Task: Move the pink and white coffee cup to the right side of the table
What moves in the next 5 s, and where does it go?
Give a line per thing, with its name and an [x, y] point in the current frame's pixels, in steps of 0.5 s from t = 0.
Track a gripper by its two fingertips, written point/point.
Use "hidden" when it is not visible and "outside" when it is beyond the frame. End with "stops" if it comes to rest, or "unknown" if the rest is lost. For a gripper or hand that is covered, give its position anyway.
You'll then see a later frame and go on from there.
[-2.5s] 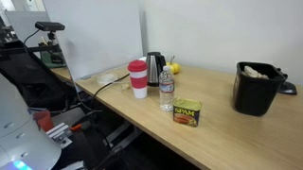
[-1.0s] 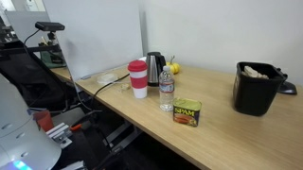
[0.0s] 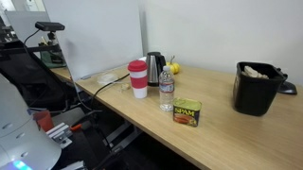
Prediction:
gripper: outside outside outside outside outside [176, 33]/[154, 35] [173, 38]/[153, 40] [156, 34]/[137, 37] [142, 50]/[122, 54] [141, 51]/[121, 57] [140, 51]/[121, 57]

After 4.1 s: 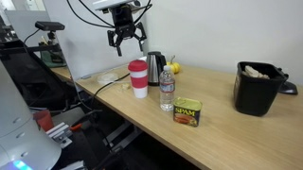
gripper: [142, 51]/[122, 56] [141, 51]/[122, 57] [139, 50]/[120, 56] [122, 47]/[104, 55] [118, 50]/[105, 59] [119, 58]/[106, 66] [121, 66]/[109, 74] [125, 65]/[115, 73] [127, 67]/[119, 74] [131, 71]/[121, 78] [135, 75]/[125, 81]

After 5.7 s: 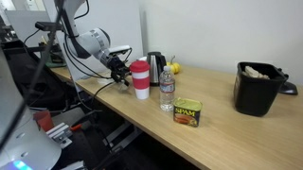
pink and white coffee cup: [141, 79] [142, 79] [145, 79] [145, 80] [147, 80] [148, 80] [148, 73] [149, 62] [150, 49] [151, 38] [151, 37]
gripper: [140, 79]/[129, 85] [143, 78]/[134, 84] [145, 78]/[138, 84] [146, 81]/[138, 86] [152, 81]/[144, 87] [153, 81]/[146, 87] [153, 75]/[146, 81] [155, 63]/[147, 68] [154, 51]/[143, 55] [160, 41]/[146, 44] [160, 41]/[144, 45]

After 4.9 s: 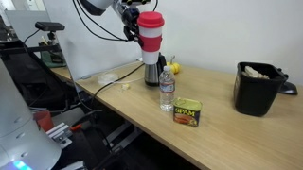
pink and white coffee cup: [151, 37] [151, 37] [150, 37] [145, 32] [140, 27] [140, 26] [147, 24] [155, 22] [158, 24] [159, 24] [160, 27]
gripper: [160, 41]/[144, 45] [160, 41]/[144, 45] [160, 41]/[143, 45] [155, 33]/[135, 36] [153, 30]/[131, 35] [153, 30]/[131, 35] [161, 27]/[138, 33] [172, 26]/[148, 33] [172, 27]/[149, 34] stops

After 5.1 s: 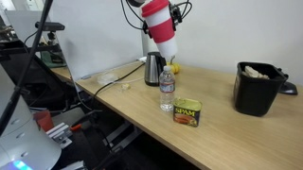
pink and white coffee cup: [161, 27] [162, 29] [163, 30] [164, 30] [164, 30] [175, 34] [180, 45] [185, 56] [187, 62] [188, 65] [189, 68]
gripper: [174, 30]/[152, 37] [176, 33]/[156, 41] [176, 32]/[156, 40] [176, 32]/[156, 40] [176, 32]/[156, 40] [187, 35]/[167, 43] [199, 49]/[179, 54] [198, 60]/[178, 64] [195, 64]/[176, 67] [198, 69]/[178, 71] [200, 72]/[180, 73]

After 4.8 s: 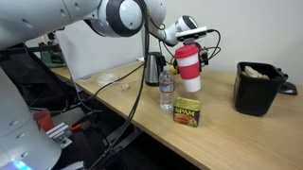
pink and white coffee cup: [189, 68] [188, 69] [187, 71] [185, 73] [183, 75] [180, 78] stops
gripper: [199, 71]/[180, 73] [198, 73]/[178, 74] [198, 74]/[178, 75] [197, 74]/[178, 75] [192, 80]/[174, 80] [187, 84]/[170, 83] stops

